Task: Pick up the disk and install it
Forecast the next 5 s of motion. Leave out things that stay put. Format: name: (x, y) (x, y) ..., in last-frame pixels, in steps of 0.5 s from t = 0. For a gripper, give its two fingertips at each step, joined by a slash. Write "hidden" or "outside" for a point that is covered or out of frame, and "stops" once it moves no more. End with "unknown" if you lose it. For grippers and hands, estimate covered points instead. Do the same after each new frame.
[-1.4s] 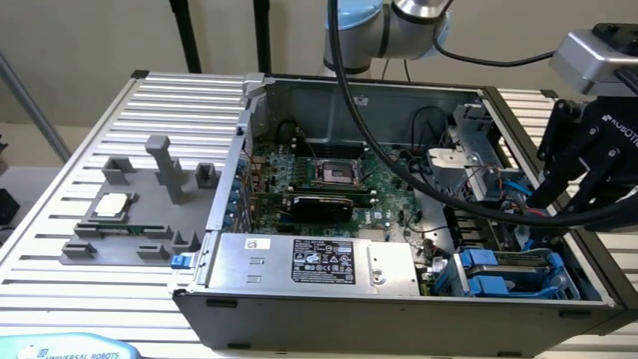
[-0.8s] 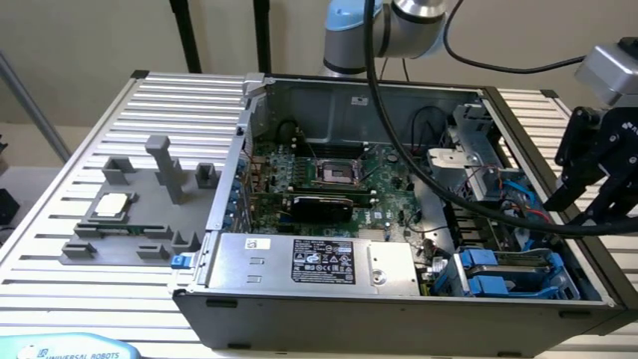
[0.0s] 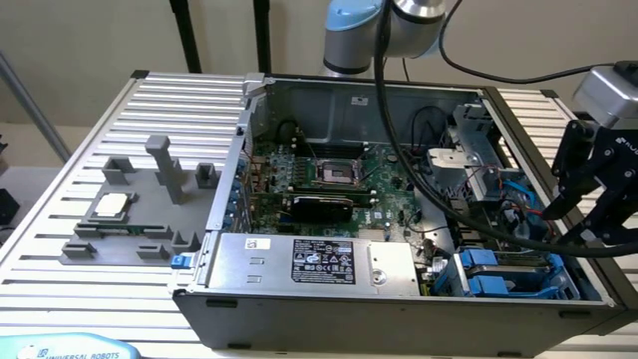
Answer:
black two-finger gripper: (544, 216)/(554, 247) (535, 220)/(546, 250) (527, 223)/(537, 253) (518, 227)/(529, 255) (514, 229)/(525, 257) (513, 229)/(524, 257) (512, 229)/(523, 257) (519, 231)/(531, 258) (526, 234)/(538, 259) stops

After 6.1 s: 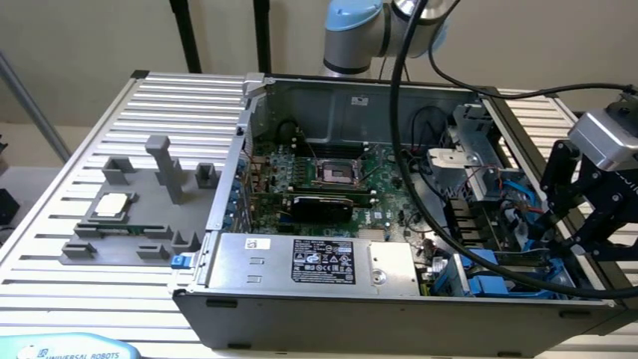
black two-finger gripper: (528, 233)/(539, 256) (531, 235)/(540, 255) (532, 235)/(540, 254) (532, 235)/(540, 254) (535, 241)/(538, 249) (535, 242)/(537, 248) (533, 243)/(535, 249) (528, 244)/(530, 250) (517, 243)/(519, 249) (506, 242)/(508, 248) (494, 241)/(497, 247)

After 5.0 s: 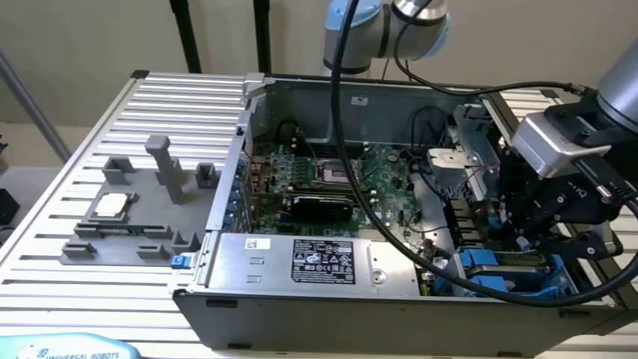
black two-finger gripper: (494, 241)/(497, 247) (494, 241)/(497, 247) (494, 240)/(497, 246) (497, 240)/(500, 246) (499, 241)/(502, 247) (501, 242)/(504, 248) (503, 243)/(506, 249) (505, 246)/(508, 252) (507, 248)/(510, 254) stops

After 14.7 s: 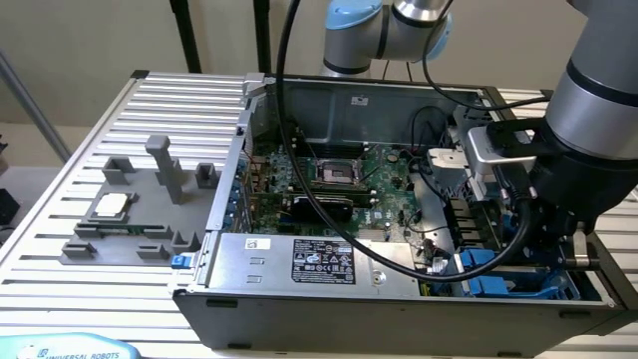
black two-finger gripper: (509, 253)/(512, 259) (510, 253)/(513, 259) (512, 251)/(515, 257) (510, 250)/(513, 256) (509, 249)/(512, 255) (509, 249)/(512, 255) (512, 247)/(515, 253) (517, 240)/(520, 246) (523, 233)/(526, 239) (526, 226)/(529, 232) (522, 221)/(525, 227)

